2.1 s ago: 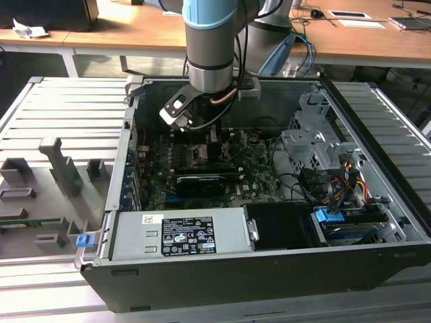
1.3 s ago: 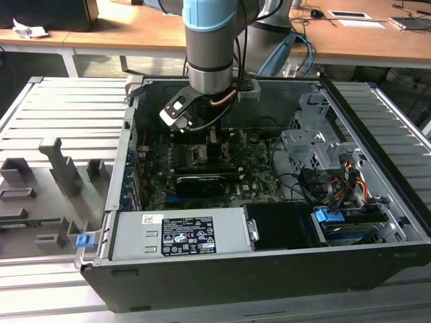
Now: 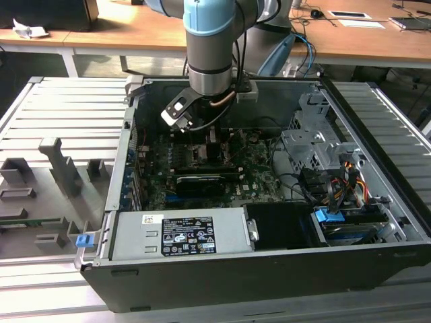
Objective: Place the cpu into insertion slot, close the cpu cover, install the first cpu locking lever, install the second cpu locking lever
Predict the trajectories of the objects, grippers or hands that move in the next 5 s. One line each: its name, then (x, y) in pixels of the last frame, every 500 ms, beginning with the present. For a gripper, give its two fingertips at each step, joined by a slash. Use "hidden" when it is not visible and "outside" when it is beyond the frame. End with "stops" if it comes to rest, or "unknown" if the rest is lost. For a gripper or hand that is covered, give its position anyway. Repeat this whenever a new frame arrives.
gripper: (213, 162)/(211, 148) (213, 163)/(212, 149) (213, 163)/(212, 149) (213, 163)/(212, 149) (213, 164)/(212, 149) (213, 163)/(212, 147) (213, 159)/(212, 148) (213, 153)/(213, 153) (213, 152)/(213, 152) (216, 151)/(216, 151) (218, 150)/(218, 149)

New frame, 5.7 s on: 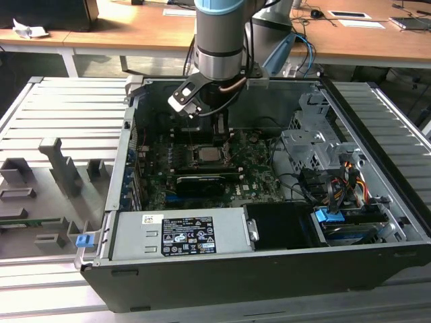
gripper: (218, 146)/(218, 146) (219, 145)/(219, 145) (219, 144)/(219, 144) (219, 143)/(219, 143) (219, 142)/(219, 142) (219, 141)/(219, 140) (219, 138)/(219, 138) (219, 138)/(219, 138) (220, 135)/(220, 135) (221, 133)/(221, 133) (223, 133)/(223, 133)

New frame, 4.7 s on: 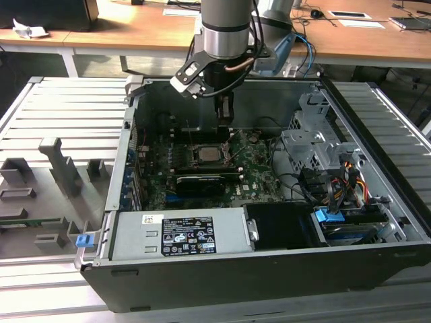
gripper: (222, 133)/(222, 133) (224, 133)/(224, 133) (226, 133)/(226, 133) (230, 133)/(230, 132) (234, 132)/(234, 132) (238, 132)/(238, 132) (244, 132)/(244, 131) (246, 132)/(246, 132) (247, 133)/(247, 133) (248, 133)/(248, 133) (253, 134)/(253, 134)

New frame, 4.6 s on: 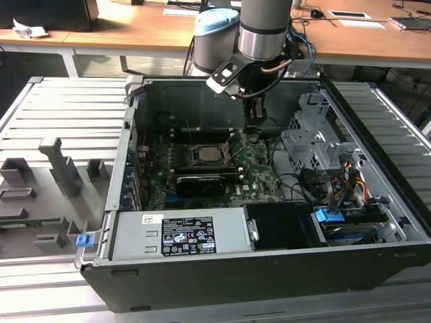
metal CPU socket cover: (235, 145) (235, 145) (235, 145) (234, 144) (232, 143) (230, 143) (228, 142) (226, 142) (220, 146) (211, 151) (210, 154)
gripper: (249, 133)/(249, 133) (254, 135)/(254, 135) (253, 139)/(253, 139) (251, 139)/(251, 139) (248, 139)/(248, 139) (242, 139)/(242, 139) (238, 139)/(238, 139) (236, 139)/(236, 139) (235, 139)/(235, 139) (233, 139)/(233, 139) (230, 141)/(230, 140)

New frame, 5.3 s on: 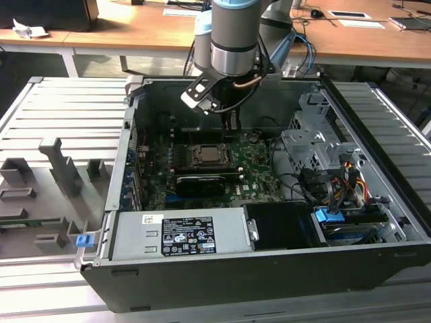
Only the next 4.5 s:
gripper: (228, 142)/(228, 142) (224, 144)/(224, 144) (221, 147)/(221, 147) (217, 147)/(217, 147) (215, 147)/(215, 147) (212, 147)/(212, 147) stops

